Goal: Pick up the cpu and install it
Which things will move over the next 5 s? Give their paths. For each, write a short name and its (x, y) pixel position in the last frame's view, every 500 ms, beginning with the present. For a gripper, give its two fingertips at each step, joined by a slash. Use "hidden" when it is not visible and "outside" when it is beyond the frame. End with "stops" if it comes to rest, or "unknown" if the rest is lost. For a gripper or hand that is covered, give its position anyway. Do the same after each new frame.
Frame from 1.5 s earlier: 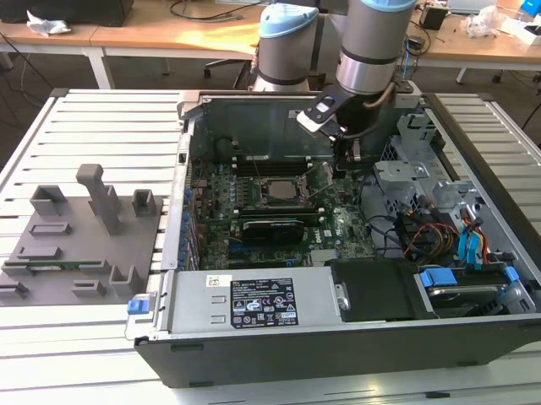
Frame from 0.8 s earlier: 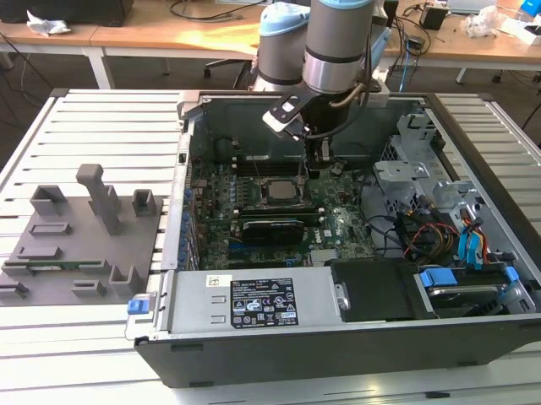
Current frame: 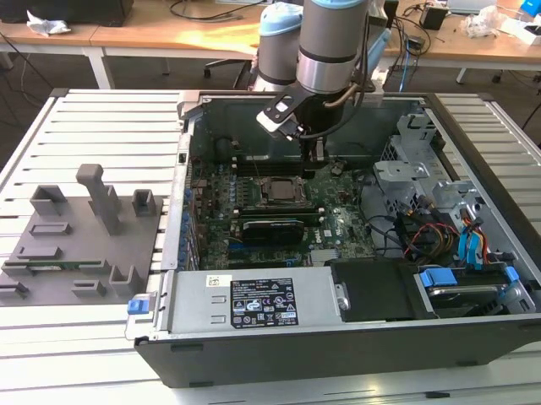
gripper: (306, 178)/(306, 178) (304, 178)/(304, 178) (297, 179)/(296, 178) (291, 181)/(291, 180) stops

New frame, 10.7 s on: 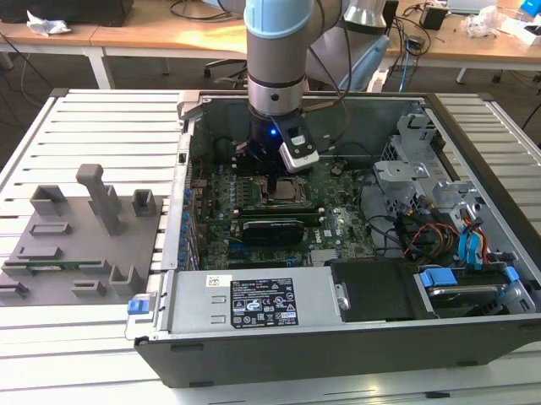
gripper: (272, 189)/(272, 189) (267, 191)/(267, 191) (266, 191)/(266, 191) (265, 192)/(264, 192) (265, 192)/(264, 192) (265, 192)/(264, 192) (265, 192)/(265, 192) (265, 189)/(265, 189) (265, 185)/(265, 185) (266, 180)/(265, 180) (266, 180)/(266, 180)

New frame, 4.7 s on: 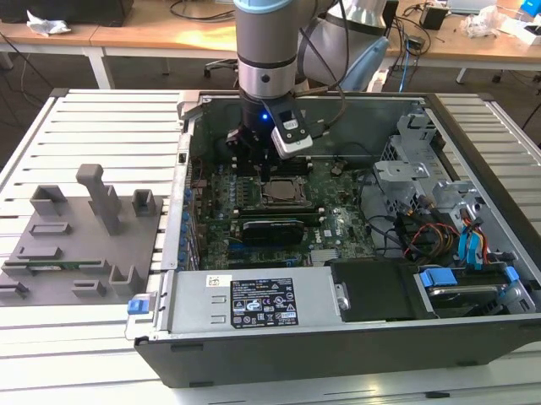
gripper: (266, 180)/(265, 180) (268, 180)/(268, 180) (278, 180)/(278, 180) (287, 180)/(286, 180) (287, 178)/(287, 178) (287, 177)/(287, 177) (287, 176)/(287, 176) (287, 176)/(287, 176) (284, 176)/(283, 176) (276, 176)/(275, 176) (263, 177)/(263, 177)

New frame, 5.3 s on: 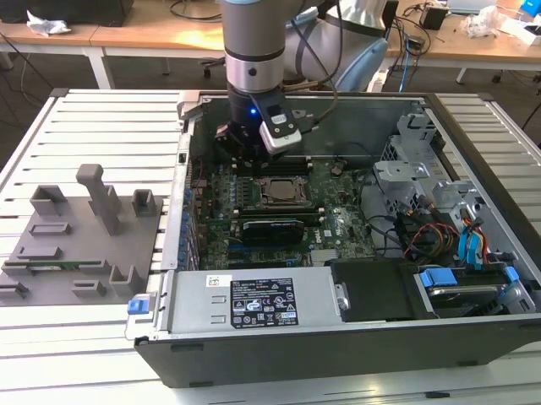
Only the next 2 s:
gripper: (258, 177)/(257, 177) (251, 177)/(250, 177) (250, 176)/(250, 176) (250, 173)/(250, 173) (250, 168)/(250, 168)

